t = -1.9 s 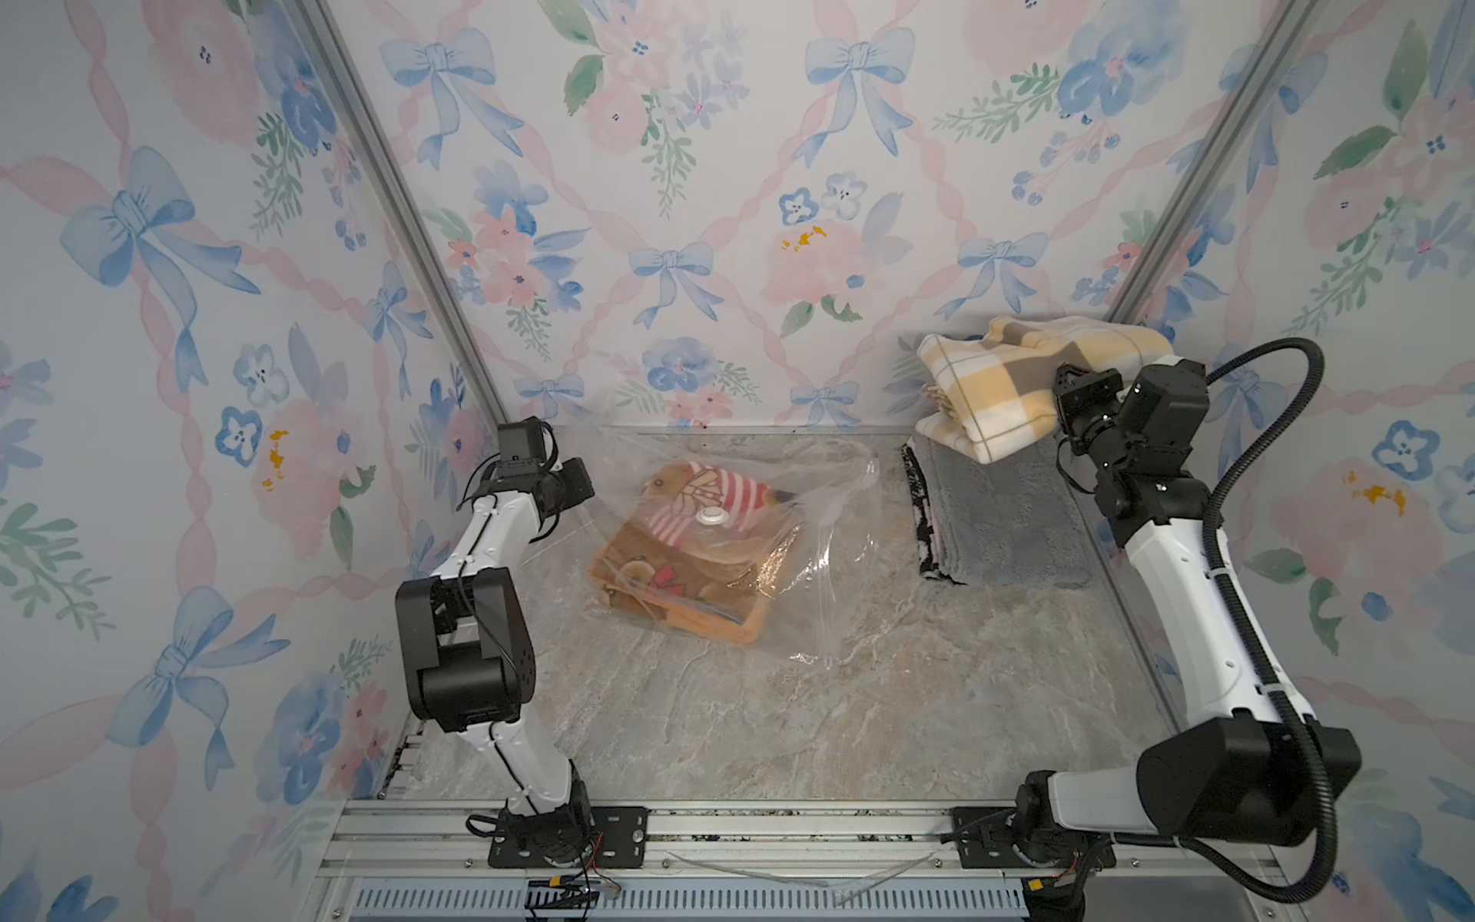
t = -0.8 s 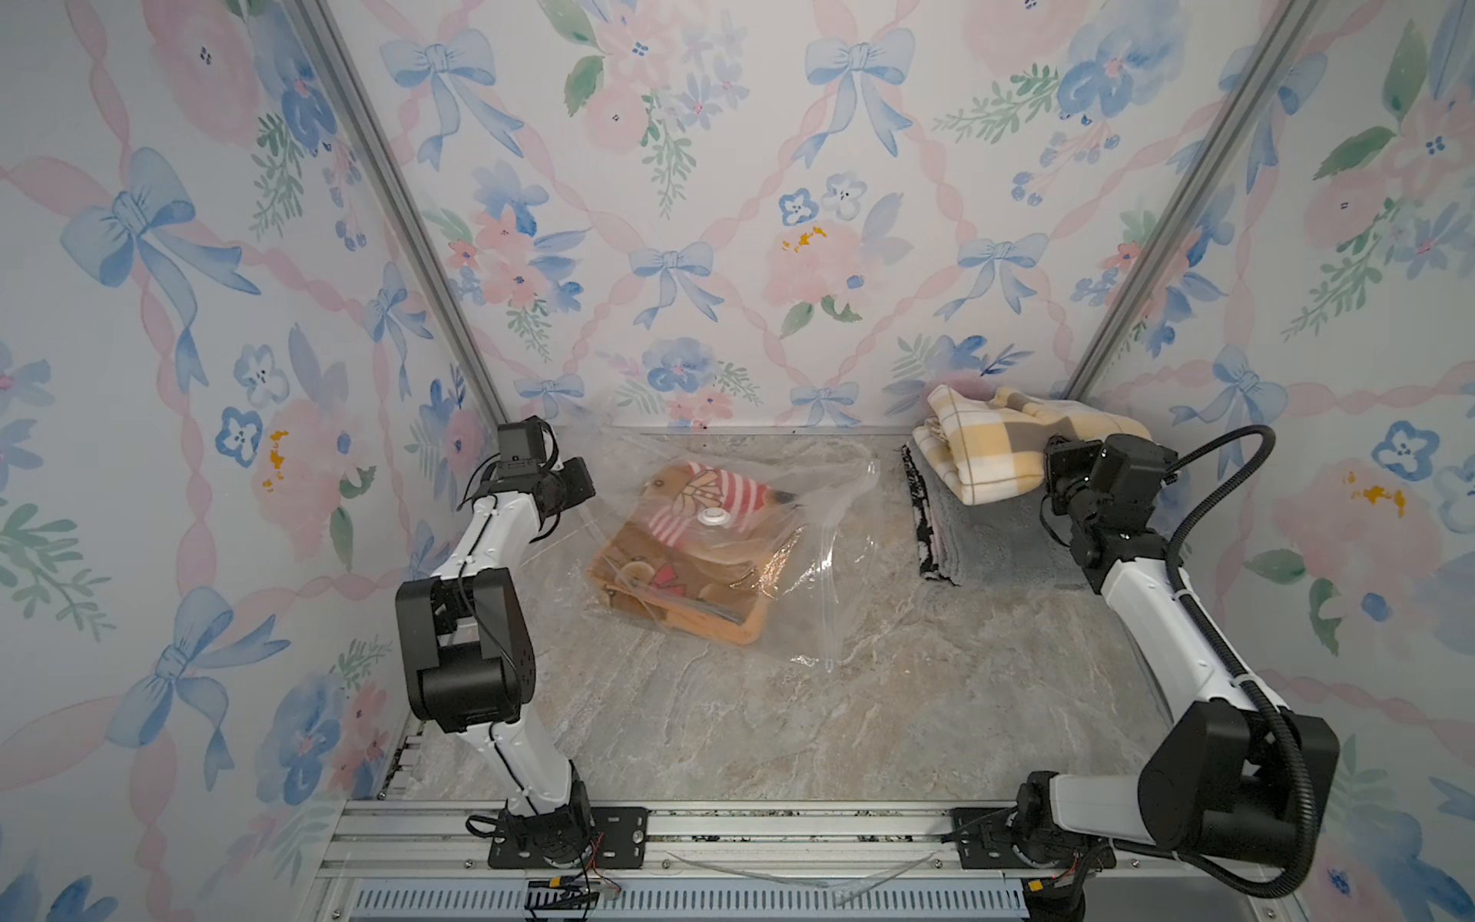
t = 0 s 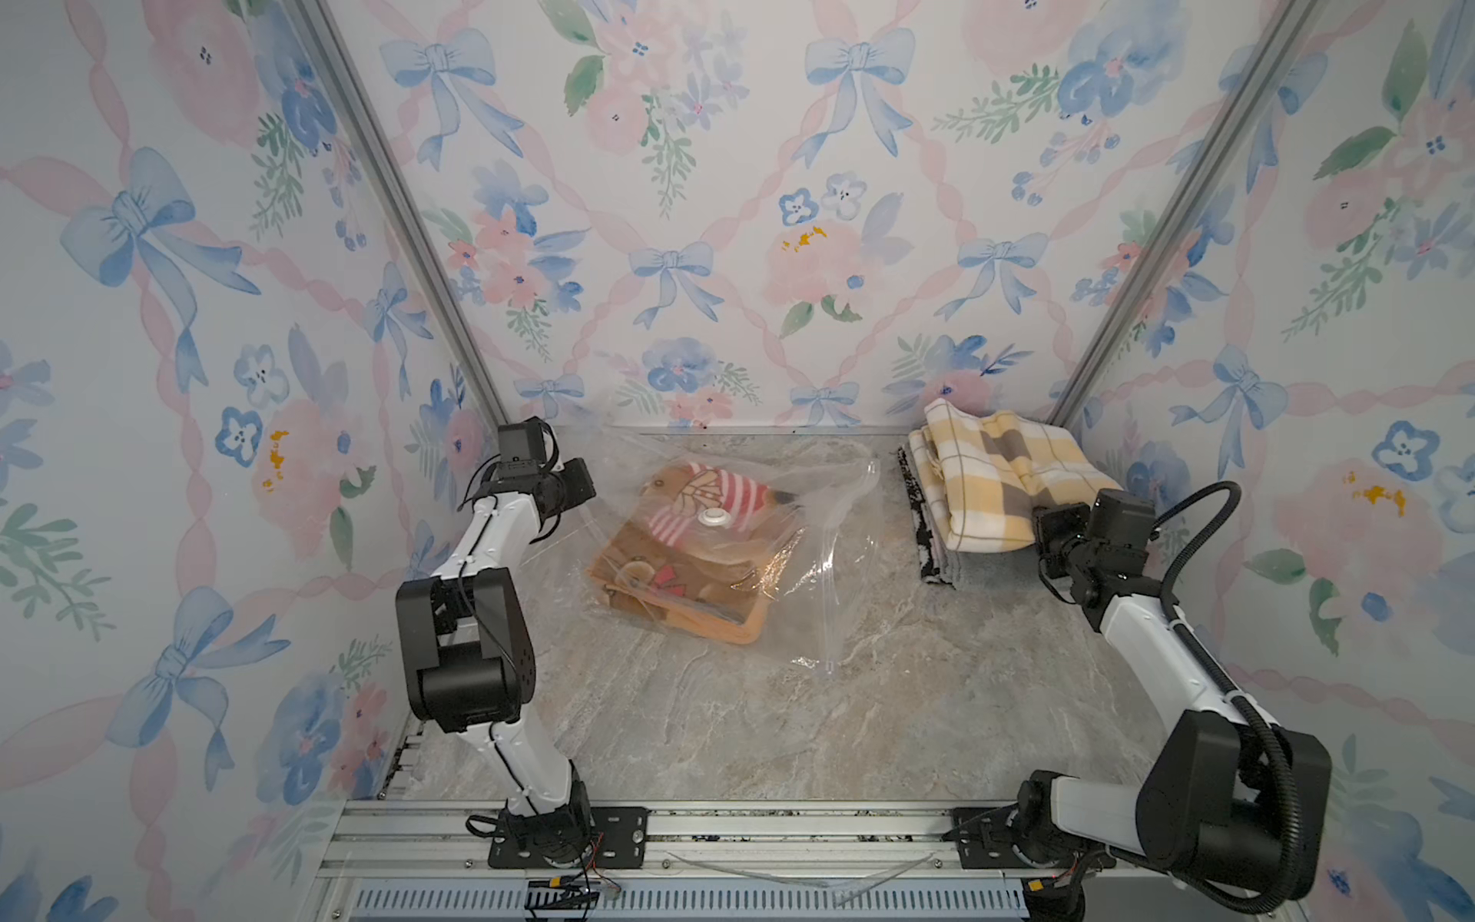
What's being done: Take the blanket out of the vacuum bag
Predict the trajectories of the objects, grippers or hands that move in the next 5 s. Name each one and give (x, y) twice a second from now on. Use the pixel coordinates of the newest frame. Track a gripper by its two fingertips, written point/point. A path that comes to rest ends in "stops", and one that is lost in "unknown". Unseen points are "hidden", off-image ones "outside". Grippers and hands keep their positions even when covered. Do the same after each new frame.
robot's right gripper: (1037, 514)/(1037, 519) (1020, 518)/(1030, 561) (1040, 472)/(1067, 517) (945, 467)/(983, 491) (935, 476)/(979, 495) (948, 464)/(994, 484) (930, 518)/(973, 538) (947, 525)/(988, 549) (1047, 518)/(1077, 557) (1014, 463)/(1052, 494) (911, 416)/(935, 439)

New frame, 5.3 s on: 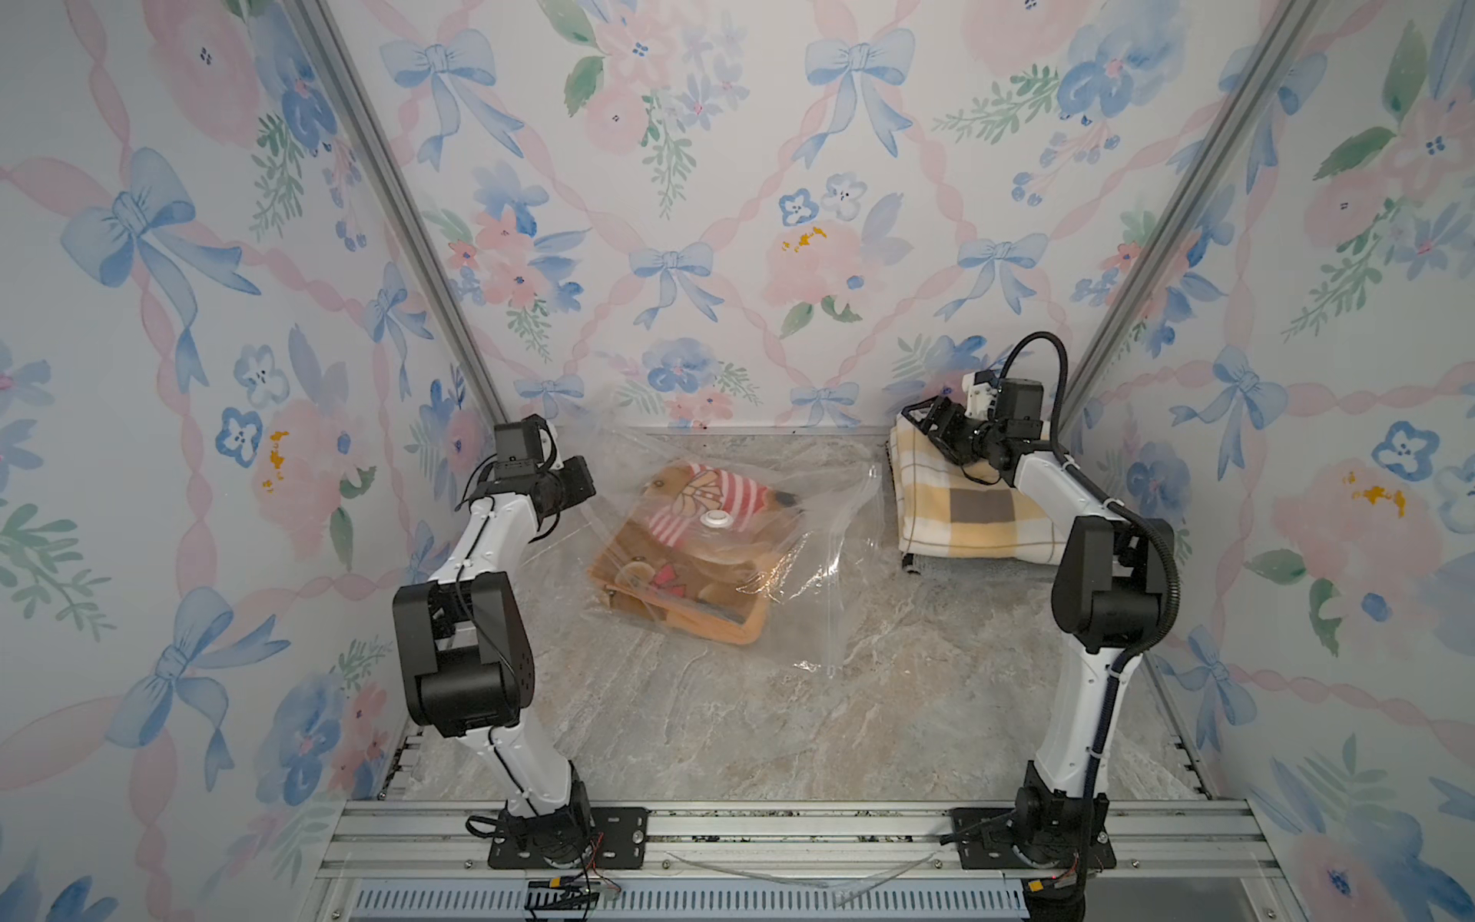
orange teddy bear blanket: (696, 549) (696, 549) (696, 549) (695, 549) (695, 549) (694, 549) (694, 549) (711, 549) (739, 562) (746, 573) (728, 569)
clear plastic vacuum bag: (724, 539) (724, 539) (724, 539) (720, 540) (716, 541) (712, 542) (706, 540) (697, 538) (688, 540) stops
robot's left gripper: (586, 482)/(586, 481) (586, 481)/(586, 481) (586, 481)/(586, 481) (585, 481)/(586, 481) (587, 481)/(587, 481) (587, 481)/(588, 481) (583, 483)/(583, 483) (565, 485)/(566, 485) (550, 489)/(551, 488) stops
robot's right gripper: (903, 411)/(926, 433) (889, 435)/(921, 456) (846, 540)/(875, 568) (792, 554)/(819, 583) (762, 547)/(787, 575) (745, 552)/(765, 574) (752, 558)/(753, 559) (762, 535)/(765, 538) (807, 550)/(809, 553) (804, 570)/(823, 591) (782, 570)/(797, 588)

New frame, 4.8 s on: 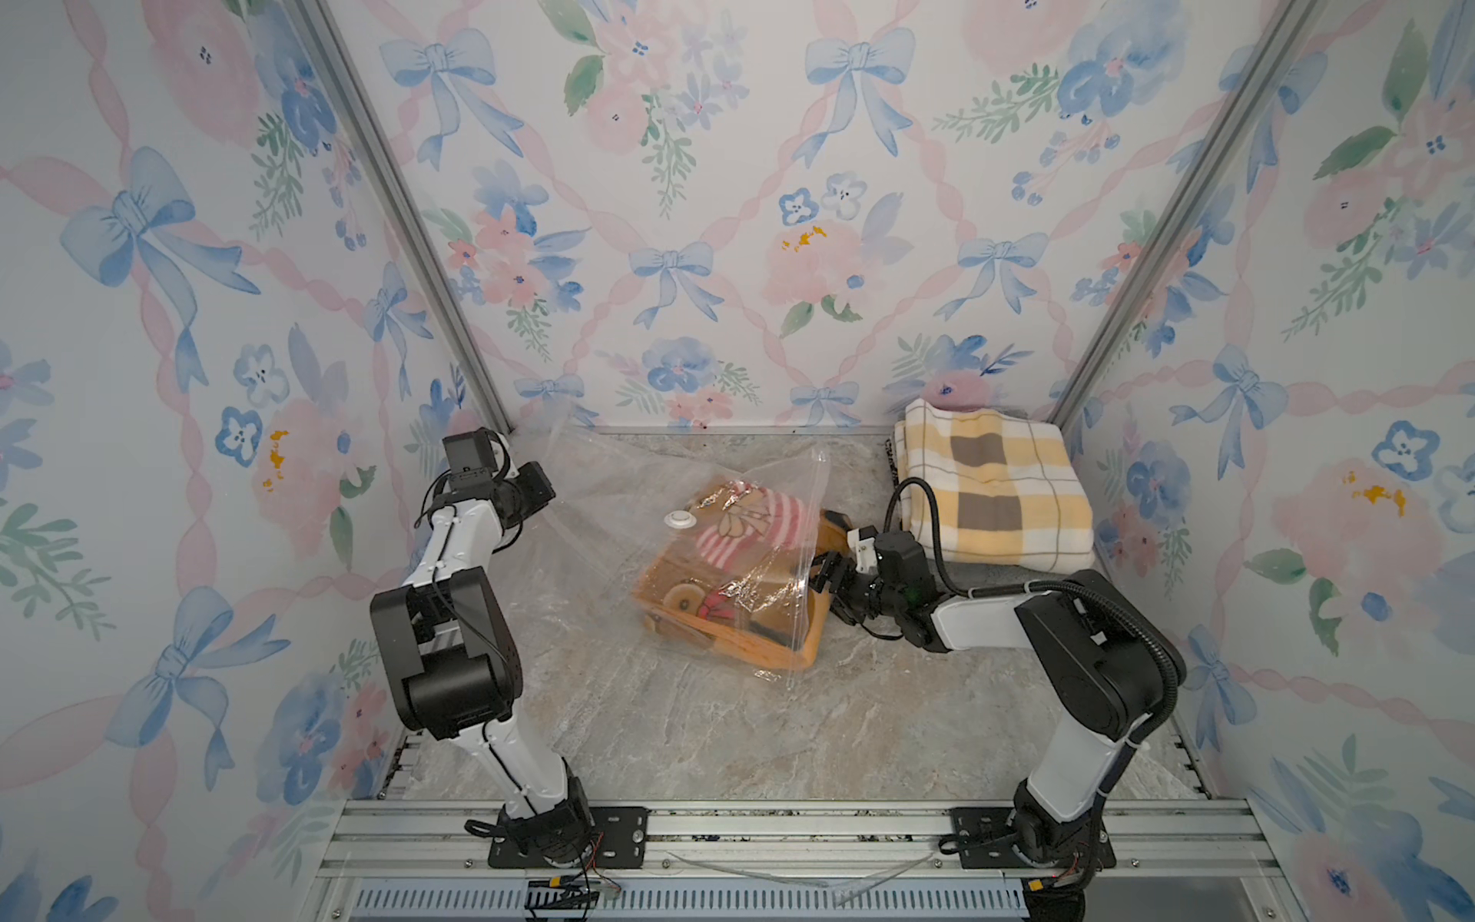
orange teddy bear blanket: (740, 574) (745, 565) (778, 558) (839, 530) (881, 480) (923, 430) (964, 398) (1004, 378) (1041, 362) (1030, 406) (1021, 439)
robot's right gripper: (792, 571)/(812, 594) (781, 570)/(782, 571) (825, 543)/(828, 546) (882, 530)/(884, 534) (930, 458)/(932, 464) (978, 423)/(979, 430) (997, 369)/(997, 375) (1043, 357)/(1042, 363) (1048, 363)/(1047, 369) (1040, 415)/(1039, 420) (1037, 459)/(1035, 465)

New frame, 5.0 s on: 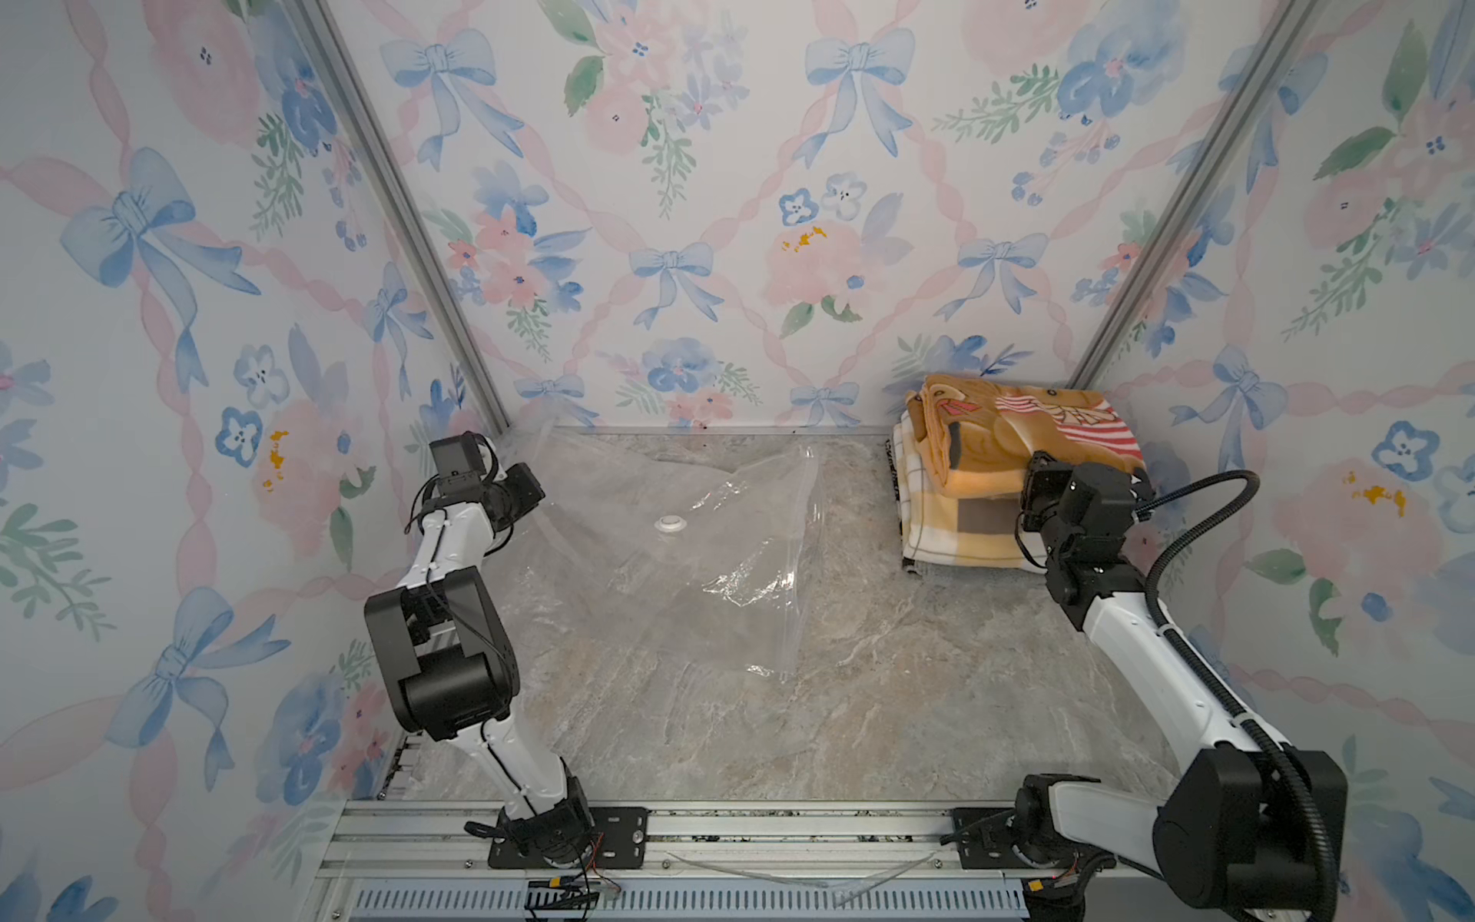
orange teddy bear blanket: (1021, 438) (1017, 449) (1016, 463) stops
clear plastic vacuum bag: (668, 546) (668, 546) (677, 552) (685, 557) (671, 549) (671, 549) (671, 549) (675, 540) (678, 524) stops
robot's left gripper: (536, 490)/(537, 489) (537, 490)/(537, 489) (546, 485)/(547, 485) (563, 485)/(564, 484) (545, 472)/(545, 472) (547, 473)/(547, 472) (547, 473)/(548, 472) (554, 476)/(555, 476) (561, 464)/(561, 464) (541, 458)/(573, 428) (529, 534)/(576, 503)
robot's right gripper: (1038, 458)/(1037, 463) (1020, 488)/(1020, 494) (1024, 509)/(1025, 516) (1022, 514)/(1040, 562) (1049, 509)/(1079, 547) (950, 442)/(992, 448) (931, 465)/(972, 468) (947, 457)/(994, 463) (958, 507)/(1012, 520) (957, 548)/(1005, 566) (978, 575)/(1029, 601)

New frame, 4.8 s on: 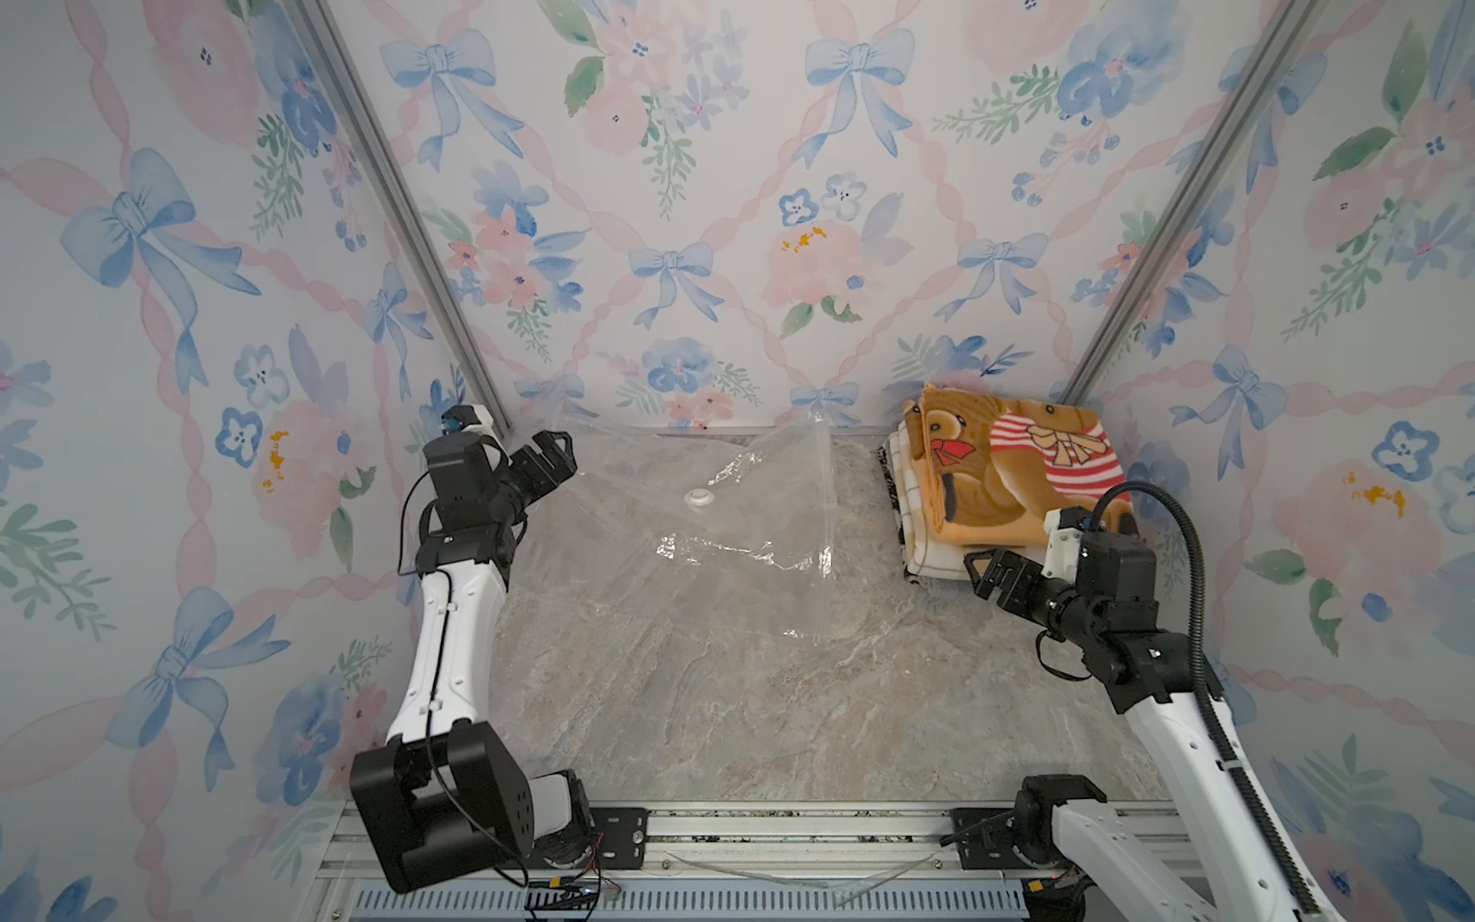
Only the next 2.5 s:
robot's left gripper: (524, 469)/(569, 439) (525, 615)/(574, 579) (518, 604)/(568, 569) (520, 595)/(571, 565) (553, 583)/(609, 572) (576, 563)/(631, 562)
robot's right gripper: (970, 559)/(1020, 581) (967, 598)/(1018, 625) (956, 571)/(1011, 580) (948, 560)/(1001, 563) stops

